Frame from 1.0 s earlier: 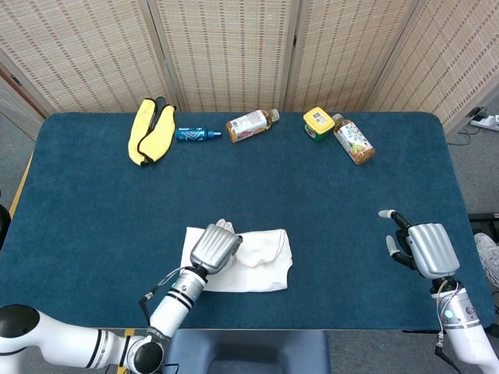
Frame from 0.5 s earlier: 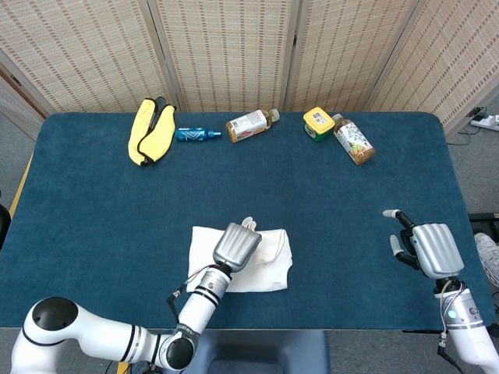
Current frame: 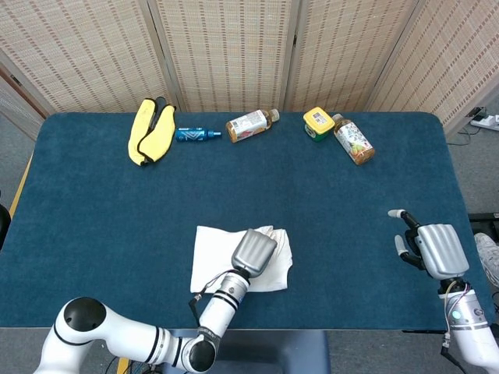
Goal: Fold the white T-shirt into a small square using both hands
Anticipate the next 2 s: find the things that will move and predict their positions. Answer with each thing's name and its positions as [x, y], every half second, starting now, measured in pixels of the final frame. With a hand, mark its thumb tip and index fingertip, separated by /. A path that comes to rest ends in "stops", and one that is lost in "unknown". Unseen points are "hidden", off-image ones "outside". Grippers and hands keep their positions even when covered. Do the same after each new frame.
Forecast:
left robot hand: [270, 240]/[271, 234] [280, 245]/[281, 238] [285, 251]/[302, 226] [248, 241]/[263, 201] [177, 230]/[184, 185]

